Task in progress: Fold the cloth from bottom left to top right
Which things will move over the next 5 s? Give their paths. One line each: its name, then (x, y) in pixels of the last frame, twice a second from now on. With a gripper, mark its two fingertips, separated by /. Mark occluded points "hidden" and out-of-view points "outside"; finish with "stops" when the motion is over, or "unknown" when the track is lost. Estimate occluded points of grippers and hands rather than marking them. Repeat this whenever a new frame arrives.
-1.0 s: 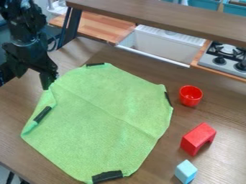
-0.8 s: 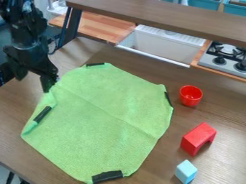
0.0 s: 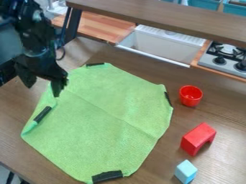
green cloth: (101, 119) (101, 119) (101, 119) (98, 119) (83, 119) (63, 120) (65, 121) (76, 120) (85, 115) (92, 114) (94, 114)
black robot gripper: (29, 88)/(56, 97) (25, 102)/(51, 111) (20, 108)/(45, 117) (21, 110)/(39, 117) (14, 107)/(22, 109) (3, 107)/(4, 108) (24, 99)/(27, 100) (65, 87)/(69, 88) (103, 86)/(107, 87) (118, 87)/(124, 89) (108, 78)/(121, 85)

